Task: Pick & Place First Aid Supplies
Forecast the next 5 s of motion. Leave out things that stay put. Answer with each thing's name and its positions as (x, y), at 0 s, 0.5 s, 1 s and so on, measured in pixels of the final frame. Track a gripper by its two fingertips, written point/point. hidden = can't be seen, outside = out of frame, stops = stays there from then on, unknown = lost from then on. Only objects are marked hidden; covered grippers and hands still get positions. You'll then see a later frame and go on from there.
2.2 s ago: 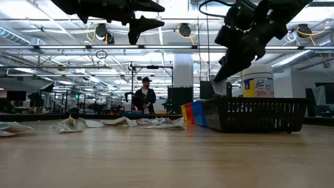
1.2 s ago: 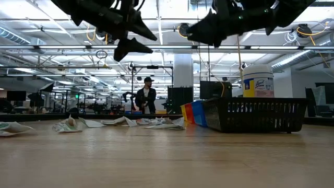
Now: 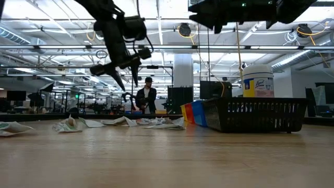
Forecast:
small white wipe packet: (136, 121) (136, 121) (136, 121) (137, 120) (155, 79) (165, 32) (160, 15) (165, 12) (177, 12) (186, 19) (190, 37)
robot's left gripper: (126, 91)/(138, 87) (129, 117)/(142, 114) (131, 121)/(141, 119) (136, 127)/(137, 127) (155, 81)/(155, 81) (171, 25)/(171, 25) (159, 15)/(159, 15) (169, 13)/(169, 13) (184, 12)/(184, 12) (184, 13)/(184, 13) (181, 28)/(182, 19)
robot's right gripper: (189, 11)/(190, 19) outside outside/(204, 2) outside/(204, 2) (204, 11)/(205, 20) (202, 4)/(202, 17) (183, 4)/(185, 16) (181, 7)/(183, 19) (181, 1)/(181, 13) (181, 7)/(181, 8) (185, 22)/(185, 22)

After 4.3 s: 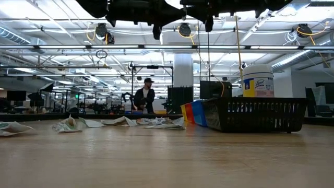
small white wipe packet: (184, 12) (188, 30) (192, 48) (198, 69) hidden hidden hidden hidden hidden hidden hidden
small white packet with red print: (144, 122) (144, 122) (144, 122) (144, 122) (144, 122) (144, 122) (144, 122) (144, 122) (144, 120) (144, 119) (150, 68)
robot's left gripper: (184, 14)/(184, 14) (183, 19)/(184, 16) (180, 26)/(179, 10) (178, 25)/(176, 9) (175, 31)/(175, 14) (171, 40)/(171, 23) (142, 79)/(149, 69) (141, 88)/(148, 83) (140, 120)/(148, 119) (139, 125)/(140, 125) (160, 65)/(160, 65)
robot's right gripper: (181, 3)/(181, 10) (182, 13)/(182, 13) (188, 42)/(188, 42) (194, 74)/(194, 74) (195, 96)/(195, 95) (191, 89)/(193, 88) (182, 53)/(186, 55) (186, 27)/(190, 31) (184, 22)/(187, 26) (182, 19)/(185, 23) (182, 18)/(185, 22)

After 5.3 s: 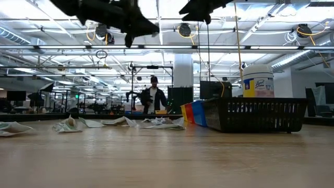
small white packet with red print: (156, 30) (160, 16) (165, 3) (172, 1) (177, 7) (184, 30) (193, 61) (199, 85) hidden hidden hidden
robot's left gripper: (159, 30)/(159, 30) (152, 11)/(152, 11) outside outside (174, 2)/outside (170, 15)/(170, 3) (169, 17)/(170, 5) (169, 17)/(170, 6) (168, 20)/(169, 8) (167, 23)/(168, 11) (166, 25)/(167, 13)
robot's right gripper: (180, 13)/(182, 18) outside outside outside outside (184, 23)/(184, 23) (190, 46)/(190, 46) (194, 87)/(194, 87) (200, 102)/(200, 102) (193, 91)/(195, 91) (177, 42)/(180, 45)

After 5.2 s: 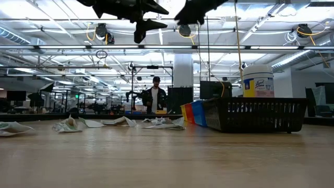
white square sachet: (177, 123) (177, 123) (177, 123) (177, 123) (177, 123) (178, 108) (178, 89) (173, 42) (167, 15) hidden hidden
robot's left gripper: (166, 25)/(167, 13) (153, 39)/(153, 29) (149, 59)/(149, 53) (162, 84)/(159, 83) (173, 112)/(170, 115) (172, 123)/(170, 124) (175, 98)/(175, 98) (178, 38)/(178, 38) (166, 14)/(166, 14) outside outside
robot's right gripper: (175, 20)/(178, 24) (175, 5)/(177, 10) outside outside outside outside outside outside outside outside outside

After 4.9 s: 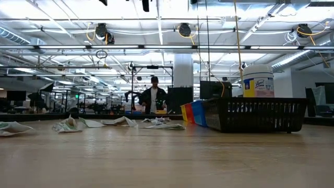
robot's left gripper: outside outside outside outside outside outside outside outside outside outside (163, 20)/(164, 10)
robot's right gripper: outside outside (181, 5)/(181, 5) (194, 36)/(194, 36) (202, 65)/(202, 65) (203, 85)/(203, 85) (199, 98)/(199, 98) (195, 101)/(194, 100) (184, 70)/(185, 71) (174, 18)/(174, 24) outside/(170, 8)

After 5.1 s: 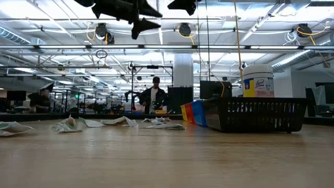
small crumpled white packet: (147, 121) (147, 121) (147, 121) (147, 121) (147, 121) (148, 120) (148, 120) (156, 71) (164, 22) (169, 1) hidden
robot's left gripper: (159, 26)/(161, 17) (148, 51)/(147, 48) (145, 75)/(142, 73) (146, 108)/(142, 108) (146, 121)/(142, 122) (147, 120)/(144, 121) (144, 121)/(144, 121) (168, 61)/(168, 61) (166, 16)/(166, 16) outside outside
robot's right gripper: outside/(170, 8) outside/(169, 6) outside outside outside outside outside outside outside outside outside

